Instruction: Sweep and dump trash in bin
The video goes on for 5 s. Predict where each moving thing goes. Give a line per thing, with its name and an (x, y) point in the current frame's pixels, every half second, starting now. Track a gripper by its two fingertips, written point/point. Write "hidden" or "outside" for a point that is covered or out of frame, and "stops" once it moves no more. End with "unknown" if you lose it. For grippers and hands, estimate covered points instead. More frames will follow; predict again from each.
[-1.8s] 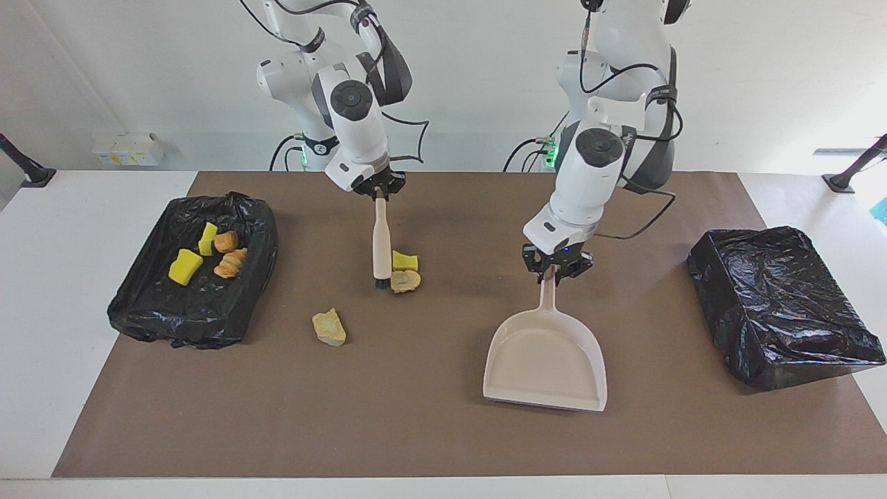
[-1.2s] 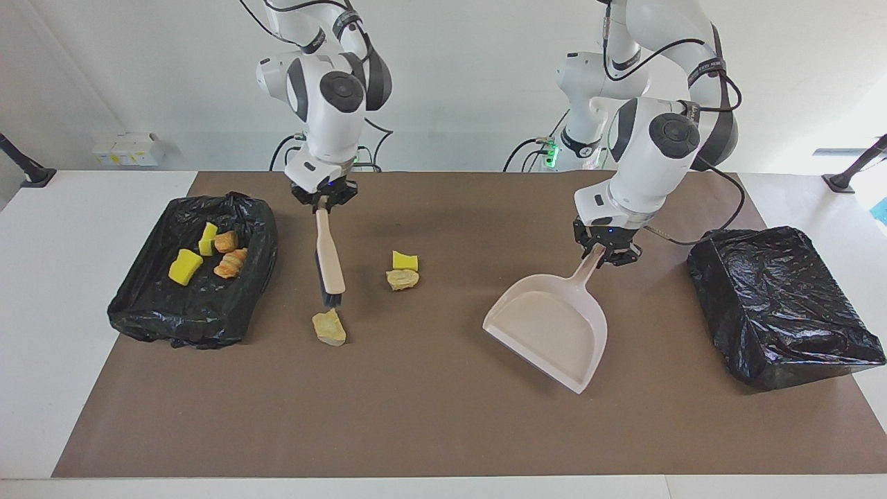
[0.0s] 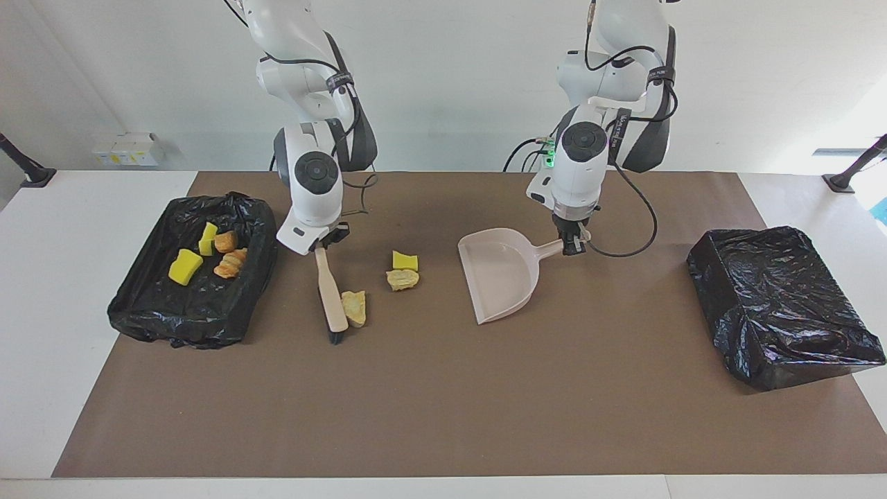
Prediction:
beige hand brush: (330, 292) (362, 275) (387, 266) (443, 251) (411, 234) (357, 238) (371, 245) (403, 249) (458, 251) (442, 242) (425, 228)
beige dustpan: (502, 272) (503, 272) (496, 269) (480, 265) (480, 265) (483, 266) (484, 266) (483, 266) (482, 267) (483, 270) (496, 273)
yellow sponge piece: (405, 261) (406, 259) (416, 252) (441, 252) (446, 254) (442, 255) (444, 250) (454, 250) (477, 255) (472, 257) (485, 260)
small tan bread piece: (403, 280) (406, 277) (429, 272) (478, 258) (478, 258) (481, 259) (482, 259) (486, 260) (496, 261) (496, 263) (510, 266)
pale yellow bread chunk: (353, 308) (383, 290) (408, 283) (464, 273) (458, 273) (449, 276) (444, 277) (452, 279) (476, 286) (477, 289) (497, 296)
robot's left gripper: (563, 243)/(568, 253) (558, 244)/(562, 254) (544, 244)/(547, 254) (542, 250)/(544, 260) (543, 251)/(545, 261) (546, 252)/(549, 262) (546, 252)/(549, 262) (546, 252)/(549, 262) (543, 252)/(545, 263) (543, 257)/(546, 267) (556, 261)/(559, 272)
robot's right gripper: (345, 233)/(356, 231) (374, 223)/(383, 222) (416, 214)/(426, 211) (438, 208)/(448, 206) (396, 187)/(406, 184) (336, 191)/(347, 190) (365, 205)/(375, 203) (433, 210)/(443, 209) (448, 210)/(458, 208) (429, 202)/(438, 200) (401, 178)/(412, 177)

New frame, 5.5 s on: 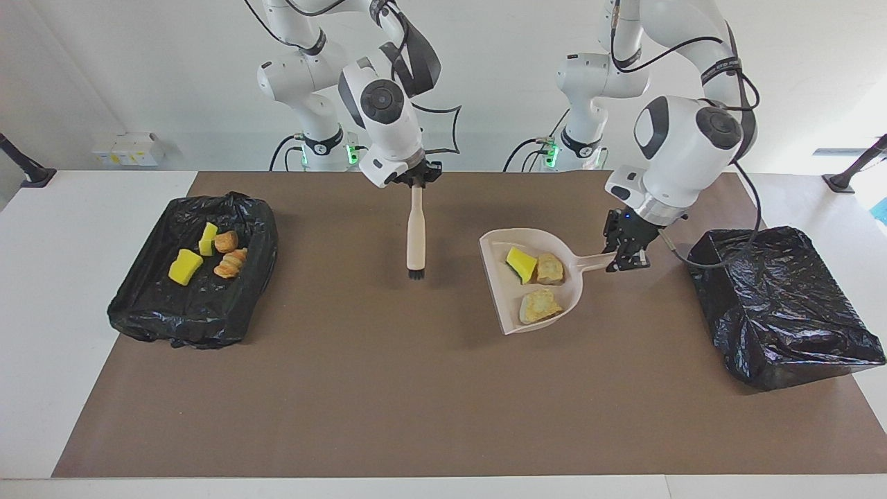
beige hand brush: (416, 231) (448, 242) stops
beige dustpan: (534, 277) (615, 281) (654, 279) (761, 243) (783, 251) (793, 262) (804, 262) (812, 261) (778, 270) (705, 293) (653, 323)
yellow sponge piece: (521, 263) (599, 267) (637, 264) (741, 232) (762, 241) (762, 257) (763, 262) (758, 270) hidden (758, 276) (758, 276)
small tan bread piece: (549, 269) (629, 273) (666, 269) (772, 234) (793, 241) (791, 253) (793, 252) hidden hidden (800, 269) (800, 269)
pale yellow bread chunk: (539, 306) (624, 312) (663, 308) (772, 270) (792, 279) (795, 292) (800, 290) hidden (809, 305) stops
robot's left gripper: (608, 259)/(614, 271) (692, 261)/(700, 273) (768, 245)/(776, 256) (843, 214)/(852, 224) (872, 230)/(880, 243) outside outside outside (872, 217)/(884, 229) (771, 237)/(785, 248) (677, 250)/(693, 257)
robot's right gripper: (415, 186)/(425, 186) (442, 203)/(452, 203) (444, 207)/(454, 206) (443, 210)/(457, 209) (437, 214)/(471, 213) (396, 214)/(433, 210) (323, 206)/(365, 202) (248, 191)/(294, 194) (213, 175)/(259, 181) (194, 175)/(237, 183) (180, 175)/(222, 185)

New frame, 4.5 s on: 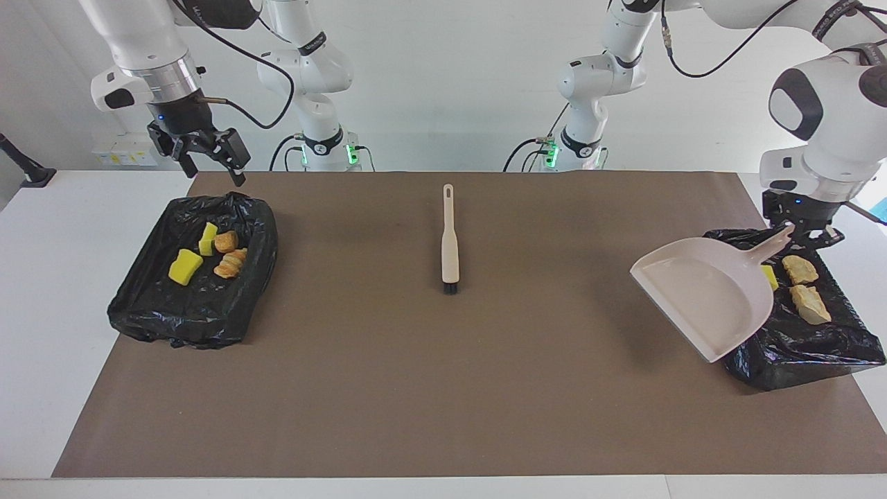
beige dustpan: (708, 291) (656, 321) (625, 336) (516, 361) (489, 372) (456, 367) (458, 373) stops
robot's left gripper: (778, 236)/(791, 247) (682, 250)/(697, 256) (598, 267)/(613, 270) (514, 287)/(528, 289) (480, 299)/(494, 301) (446, 297)/(459, 298) (456, 291)/(493, 291) (512, 303)/(553, 299) (599, 287)/(642, 287) (670, 240)/(716, 243) (674, 205)/(721, 208)
robot's right gripper: (195, 175)/(240, 183) (181, 175)/(223, 184) (174, 176)/(218, 184) (177, 179)/(221, 188) (183, 187)/(228, 195) stops

